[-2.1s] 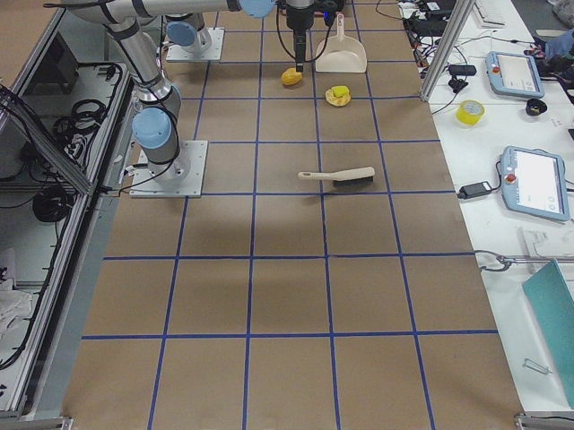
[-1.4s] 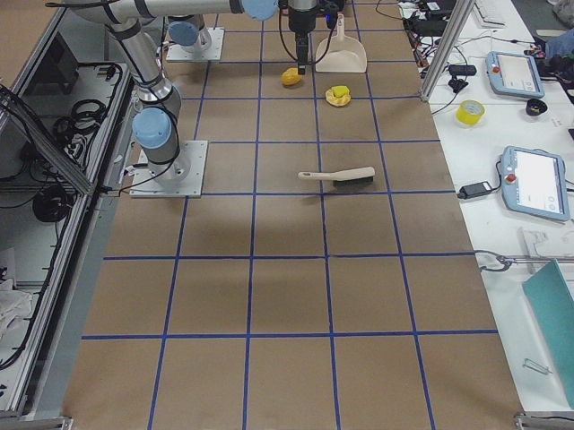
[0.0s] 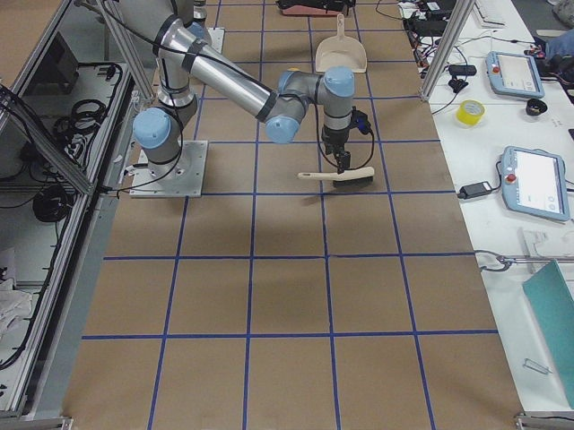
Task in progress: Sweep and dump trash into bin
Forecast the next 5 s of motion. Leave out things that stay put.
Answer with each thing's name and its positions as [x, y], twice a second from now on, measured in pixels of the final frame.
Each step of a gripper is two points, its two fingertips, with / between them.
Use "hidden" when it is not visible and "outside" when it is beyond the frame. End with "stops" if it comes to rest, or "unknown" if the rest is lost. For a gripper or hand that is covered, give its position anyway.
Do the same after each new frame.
cream hand brush with black bristles: [339, 176] [339, 176] [339, 176] [339, 175] [338, 172] [336, 167] [334, 154] [331, 130] [329, 115] [330, 103] [332, 90]
curved golden pastry: hidden hidden hidden [337, 99] [337, 99] hidden hidden [337, 99] [337, 99] [336, 95] [334, 85]
robot's left gripper: [346, 15]/[328, 13] [352, 19]/[334, 18] [349, 28]/[332, 28] [346, 35]/[329, 35] [343, 39]/[326, 40] [343, 41]/[326, 41] [342, 43]/[328, 43] [336, 44]/[335, 44] stops
robot's right gripper: [329, 154]/[340, 172] [326, 165]/[336, 184] [321, 167]/[331, 186] [317, 170]/[324, 187] [316, 174]/[320, 185] [314, 175]/[316, 181] [314, 154]/[315, 160] [311, 126]/[312, 131] [308, 113]/[308, 118] [311, 101]/[311, 105] [315, 90]/[315, 94]

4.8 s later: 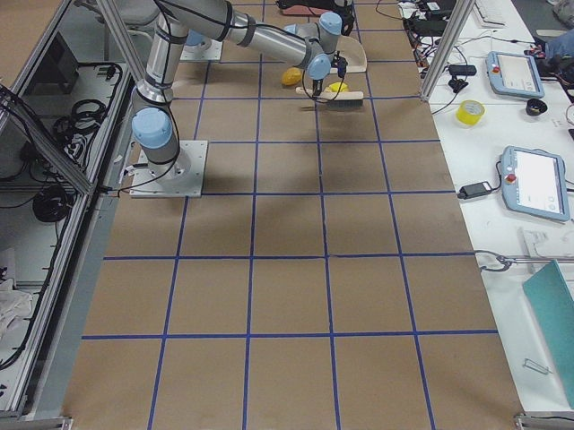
cream hand brush with black bristles: [332, 97] [332, 83] [332, 72] [334, 68] [335, 64] [321, 72] [303, 82] [290, 89] [290, 85] [292, 76] [295, 66]
beige dustpan: [341, 51] [341, 51] [340, 51] [339, 51] [338, 51] [326, 52] [311, 52] [300, 53] stops
orange potato-like lump: [291, 77] [291, 77] [291, 77] [291, 77] [291, 77] [291, 77] [291, 77] [291, 76] [291, 74] [291, 66] [291, 57]
yellow sponge piece: [338, 87] [336, 74] [334, 63] [331, 57] [329, 51] [317, 53] [302, 57] [291, 60] [291, 60] [293, 57] [297, 53]
curved golden pastry: [335, 91] [333, 78] [331, 66] [330, 61] [329, 55] [318, 56] [305, 59] [295, 62] [295, 62] [296, 60] [300, 56]
robot's left gripper: [337, 44]/[336, 44] [337, 44]/[335, 44] [337, 44]/[335, 44] [337, 44]/[335, 44] [334, 43]/[332, 43] [319, 42]/[317, 42] [303, 43]/[301, 43] stops
robot's right gripper: [314, 96]/[314, 100] [315, 81]/[314, 85] [313, 65]/[312, 69] [314, 56]/[313, 60] [317, 60]/[317, 64] [315, 73]/[315, 77] [287, 87]/[287, 91] [270, 86]/[270, 90] [271, 83]/[271, 87] [275, 75]/[274, 79] [279, 62]/[278, 66]

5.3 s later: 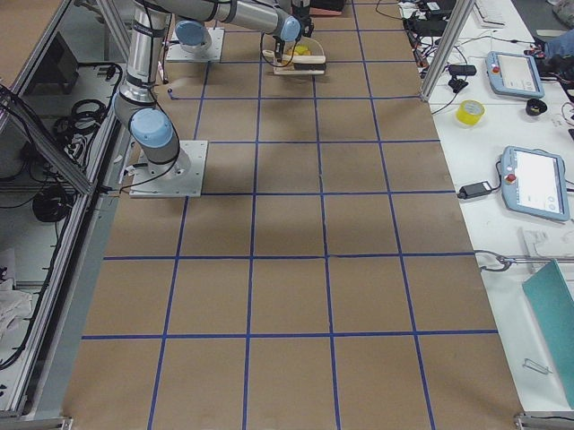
cream hand brush with black bristles: [297, 61] [300, 63] [314, 76] [330, 90] [343, 107] [350, 131] [351, 147] [351, 163] [350, 173] stops
robot's left gripper: [300, 45]/[298, 45] [303, 42]/[301, 42] [307, 39]/[305, 39] [311, 29]/[309, 29] [318, 7]/[316, 7] outside outside outside outside outside outside
robot's right gripper: [281, 58]/[279, 62] [281, 61]/[280, 65] [288, 66]/[287, 69] [306, 79]/[306, 83] [322, 107]/[322, 111] [329, 136]/[329, 142] [334, 159]/[334, 164] [331, 168]/[332, 174] [328, 171]/[328, 177] stops

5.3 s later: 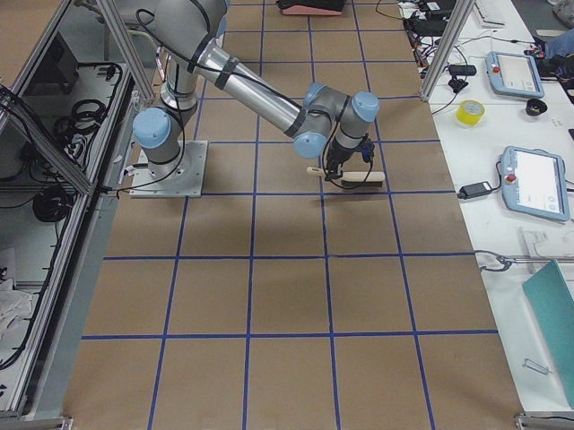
beige dustpan: hidden hidden [332, 10] [338, 27] [342, 44] [342, 50] stops
robot's left gripper: outside outside outside [342, 26]/[340, 26] [343, 38]/[341, 38] [346, 41]/[338, 40] [355, 35]/[337, 36] [351, 18]/[333, 24] outside outside outside
robot's right gripper: [326, 175]/[326, 181] [325, 176]/[326, 182] [325, 174]/[326, 184] [325, 172]/[326, 185] [325, 171]/[327, 184] [332, 152]/[334, 170] [330, 104]/[333, 122] [325, 73]/[330, 92] [320, 62]/[326, 80] stops

